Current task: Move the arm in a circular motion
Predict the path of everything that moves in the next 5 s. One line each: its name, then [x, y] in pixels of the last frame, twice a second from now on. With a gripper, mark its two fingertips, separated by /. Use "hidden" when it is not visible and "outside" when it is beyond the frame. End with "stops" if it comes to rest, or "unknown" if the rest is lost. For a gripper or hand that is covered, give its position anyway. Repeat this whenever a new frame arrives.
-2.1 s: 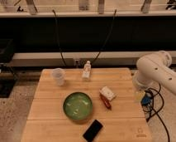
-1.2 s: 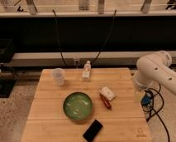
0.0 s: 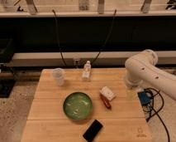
robot's right gripper: [129, 100]/[123, 81] [124, 100]/[118, 80] [122, 97]/[116, 79] [120, 96]/[114, 78] [120, 96]/[112, 78] [119, 96]/[111, 78] [119, 96]/[111, 78] [119, 96]/[110, 78] [119, 95]/[109, 79] [119, 95]/[108, 79] [119, 94]/[107, 79]

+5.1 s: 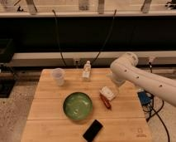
robot's right gripper: [119, 94]/[107, 79] [119, 94]/[106, 79] [118, 94]/[106, 80] [119, 93]/[105, 79] [119, 93]/[105, 79] [119, 93]/[105, 79] [118, 92]/[105, 79] [118, 92]/[104, 80] [118, 92]/[103, 80] [117, 91]/[102, 80] [117, 90]/[102, 80]

